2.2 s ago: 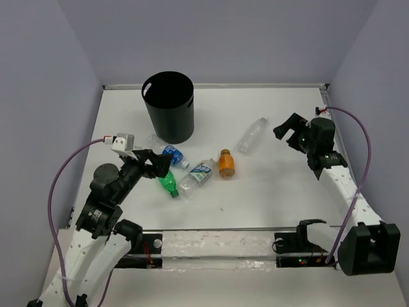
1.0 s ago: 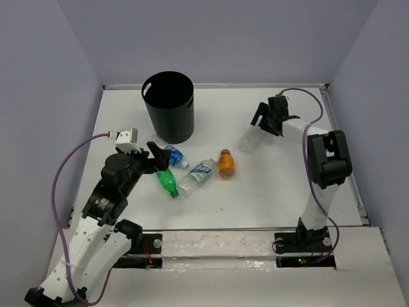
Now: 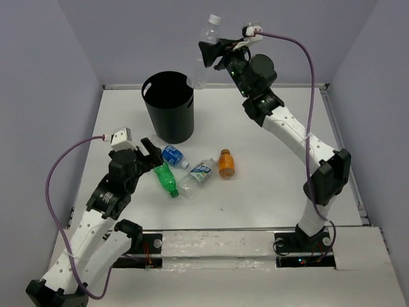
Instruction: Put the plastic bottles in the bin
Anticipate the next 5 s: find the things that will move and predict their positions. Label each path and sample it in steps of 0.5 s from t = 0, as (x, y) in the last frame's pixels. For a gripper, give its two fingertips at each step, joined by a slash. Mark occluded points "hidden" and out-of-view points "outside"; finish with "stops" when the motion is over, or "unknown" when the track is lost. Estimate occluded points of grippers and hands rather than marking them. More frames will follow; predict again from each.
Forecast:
clear unlabeled bottle with white cap: (204, 53) (175, 75) (169, 91) (164, 101) (164, 104) stops
small clear bottle with black cap: hidden hidden (133, 165) (133, 165) (134, 165) (136, 140) (141, 95) (156, 67) (172, 85) (178, 99) (175, 103)
orange bottle: (226, 164) (226, 164) (226, 164) (226, 164) (226, 164) (226, 164) (226, 164) (228, 163) (232, 161) (224, 129) (199, 77)
robot's left gripper: (139, 156)/(160, 149) (140, 158)/(159, 148) (119, 162)/(137, 149) (121, 154)/(141, 147) (127, 162)/(145, 158) (127, 156)/(140, 152) (134, 83)/(149, 78) (149, 64)/(163, 59) (154, 74)/(175, 69) (138, 85)/(160, 78) (149, 167)/(166, 157)
robot's right gripper: (202, 41)/(218, 38) (167, 68)/(180, 58) (171, 88)/(188, 76) (199, 104)/(217, 93) (214, 112)/(233, 103) (215, 131)/(235, 130) (221, 149)/(240, 148) (223, 161)/(239, 159) (226, 164)/(242, 161) (227, 143)/(243, 140) (187, 71)/(202, 65)

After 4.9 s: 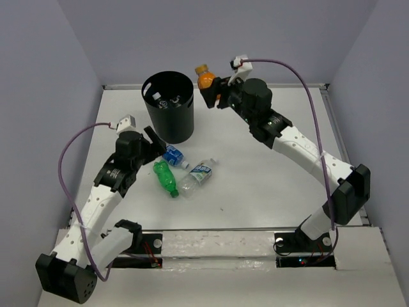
orange bottle: (208, 82) (173, 62) hidden hidden hidden hidden hidden hidden (178, 107) stops
green bottle: (166, 178) (166, 178) (166, 178) (165, 179) (157, 155) (147, 118) (157, 91) (165, 96) (170, 102) stops
clear bottle with green and blue label: (197, 177) (197, 177) (197, 177) (197, 177) (197, 177) (197, 177) (197, 177) (197, 177) (198, 178) (207, 169) (201, 112)
robot's left gripper: (146, 151)/(164, 142) (154, 177)/(171, 166) (155, 181)/(172, 170) (155, 179)/(170, 169) (153, 175)/(165, 168) (134, 114)/(147, 105) (139, 74)/(153, 66) (137, 71)/(159, 61) (133, 115)/(155, 106) (144, 161)/(163, 152) (147, 163)/(164, 152)
robot's right gripper: (201, 90)/(217, 85) (164, 75)/(176, 68) (168, 91)/(183, 81) (199, 136)/(216, 132) (203, 150)/(221, 152) (203, 160)/(219, 167) (201, 164)/(215, 171) (197, 165)/(211, 171) (199, 166)/(209, 171) (210, 167)/(221, 169) (211, 91)/(227, 89)

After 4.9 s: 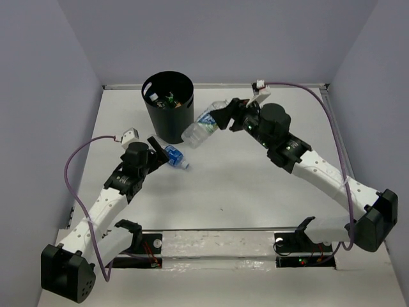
clear bottle with green and blue label: (205, 123) (187, 68) (165, 96) stops
clear bottle with blue label: (167, 152) (167, 152) (167, 152) (167, 152) (164, 152) (159, 135) (153, 71) hidden (171, 89) (178, 89) (183, 90)
robot's left gripper: (148, 162)/(166, 152) (148, 159)/(164, 147) (147, 160)/(162, 147) (151, 150)/(165, 137) (150, 149)/(160, 140) (142, 129)/(154, 120) (126, 59)/(142, 48) (156, 64)/(172, 59) (159, 81)/(180, 74) (164, 67)/(188, 60) (141, 70)/(168, 60)
robot's right gripper: (212, 111)/(226, 109) (189, 57)/(207, 52) (176, 77)/(196, 65) (182, 111)/(198, 97) (189, 125)/(204, 112) (205, 135)/(222, 127) (211, 160)/(225, 154) (208, 162)/(220, 155) (209, 163)/(221, 155) (209, 162)/(223, 153) (220, 150)/(237, 141)

